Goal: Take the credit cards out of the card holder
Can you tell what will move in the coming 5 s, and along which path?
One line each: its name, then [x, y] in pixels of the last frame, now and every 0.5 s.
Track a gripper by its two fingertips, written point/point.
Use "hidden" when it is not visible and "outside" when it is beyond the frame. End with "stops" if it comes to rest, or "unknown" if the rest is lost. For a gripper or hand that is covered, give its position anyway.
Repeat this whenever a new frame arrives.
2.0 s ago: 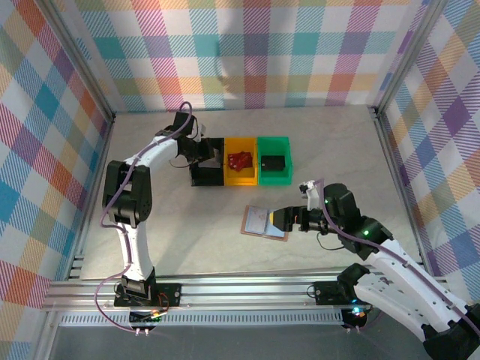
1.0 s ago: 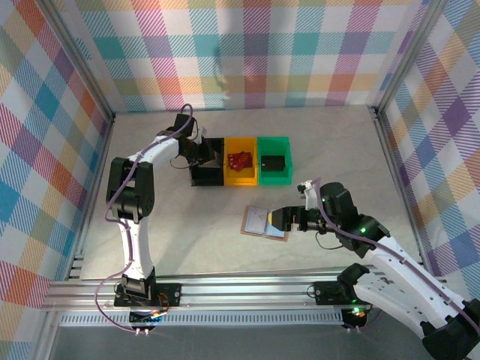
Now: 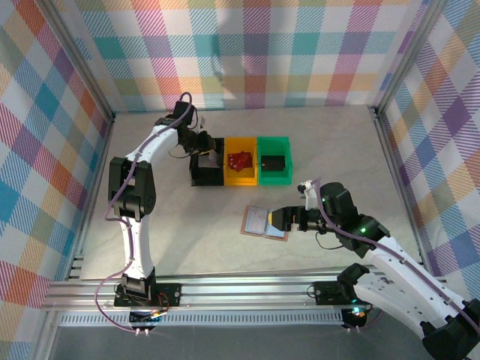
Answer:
robot's left gripper: [208, 150]/[212, 148] [194, 134]/[199, 131] [208, 186]/[217, 185] [208, 218]/[218, 217] [232, 214]/[243, 214] [242, 218]/[252, 218] [244, 224]/[253, 223] [244, 228]/[253, 227] [246, 227]/[255, 226] stops
robot's right gripper: [270, 217]/[287, 215] [271, 218]/[288, 215] [271, 220]/[290, 220] [271, 222]/[282, 224] [270, 222]/[277, 224] [267, 220]/[273, 223] [265, 222]/[269, 224] [265, 221]/[268, 223] [266, 220]/[269, 222] [268, 217]/[272, 218] [271, 217]/[274, 219]

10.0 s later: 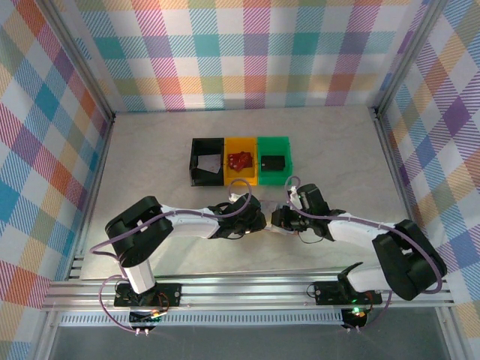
brown card holder with clear sleeves: [275, 217] [275, 217] [276, 216] [279, 215] [281, 215] [281, 216] [274, 223] [270, 227] stops
pink floral credit card: [269, 214] [270, 214] [272, 214] [275, 214] [278, 214] [282, 211] [286, 208] [287, 206] [287, 201] stops
robot's left gripper: [254, 227]/[262, 225] [255, 227]/[263, 225] [255, 227]/[263, 225] [257, 226]/[265, 224] [257, 226]/[265, 224] [258, 226]/[266, 224] [246, 234]/[254, 232] [237, 219]/[246, 216] [234, 221]/[241, 217] [247, 219]/[252, 216] [258, 219]/[262, 217]
robot's right gripper: [269, 220]/[270, 221] [271, 221]/[271, 221] [273, 221]/[273, 221] [277, 221]/[277, 221] [280, 221]/[280, 221] [284, 219]/[284, 219] [290, 215]/[290, 215] [290, 215]/[290, 215] [290, 210]/[290, 210] stops

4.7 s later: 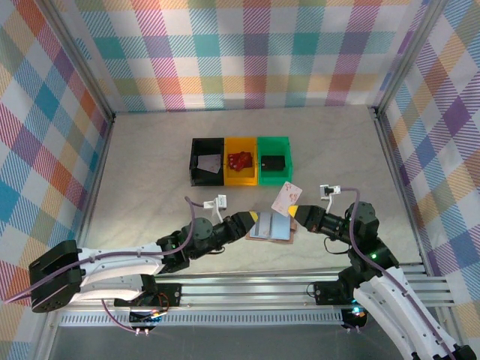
pink floral credit card: [287, 199] [285, 200] [283, 200] [283, 200] [283, 200] [283, 200] [264, 200] [255, 208] [258, 222] [259, 231] [260, 231]
robot's left gripper: [252, 219]/[257, 216] [263, 215]/[268, 212] [271, 211]/[275, 209] [274, 210]/[277, 208] [276, 207]/[277, 206] [277, 207]/[277, 207] [256, 203]/[257, 203] [242, 223]/[242, 223] [248, 230]/[248, 230] [250, 230]/[250, 230] [250, 230]/[252, 231]
robot's right gripper: [289, 208]/[289, 208] [287, 210]/[287, 210] [286, 209]/[286, 209] [285, 209]/[285, 209] [285, 209]/[285, 209] [285, 211]/[286, 212] [286, 212]/[296, 212] [282, 217]/[289, 215] [276, 223]/[278, 222] [271, 232]/[271, 230] [270, 233]/[270, 233]

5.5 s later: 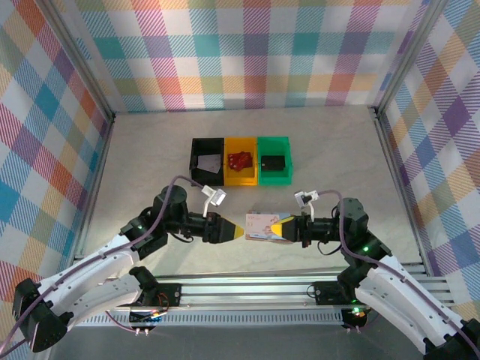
pink floral credit card: [263, 225] [261, 223] [258, 222] [257, 221] [254, 216] [241, 197] [226, 182] [211, 166] [209, 161] stops
robot's left gripper: [240, 229]/[243, 232] [243, 219]/[245, 221] [248, 218]/[249, 218] [250, 220]/[251, 221] [250, 221]/[250, 221] [231, 193]/[231, 193] [204, 174]/[205, 174] [199, 166]/[199, 166] [206, 154]/[206, 154] [209, 153]/[210, 153] [213, 155]/[213, 155]
robot's right gripper: [272, 228]/[272, 228] [270, 225]/[270, 225] [267, 226]/[267, 226] [266, 224]/[266, 224] [266, 223]/[266, 223] [270, 224]/[278, 218] [279, 224]/[293, 219] [280, 225]/[296, 221] stops

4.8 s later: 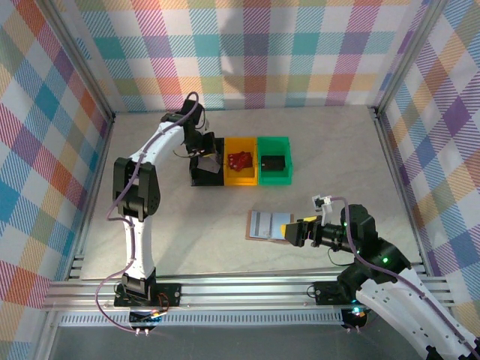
robot's left gripper: [212, 153]/[212, 153] [214, 158]/[214, 158] [213, 158]/[216, 157] [211, 156]/[216, 154] [209, 148]/[213, 147] [202, 140]/[210, 138] [214, 193]/[225, 191] [225, 208]/[237, 205] [231, 219]/[243, 216] [245, 222]/[255, 218] [250, 224]/[260, 220]
robot's right gripper: [281, 227]/[296, 222] [281, 227]/[296, 222] [281, 228]/[295, 222] [281, 228]/[295, 222] [281, 228]/[295, 222] [280, 228]/[295, 222] [281, 223]/[300, 223] [290, 223]/[297, 224] [290, 226]/[290, 226] [286, 223]/[286, 223] [285, 226]/[285, 226]

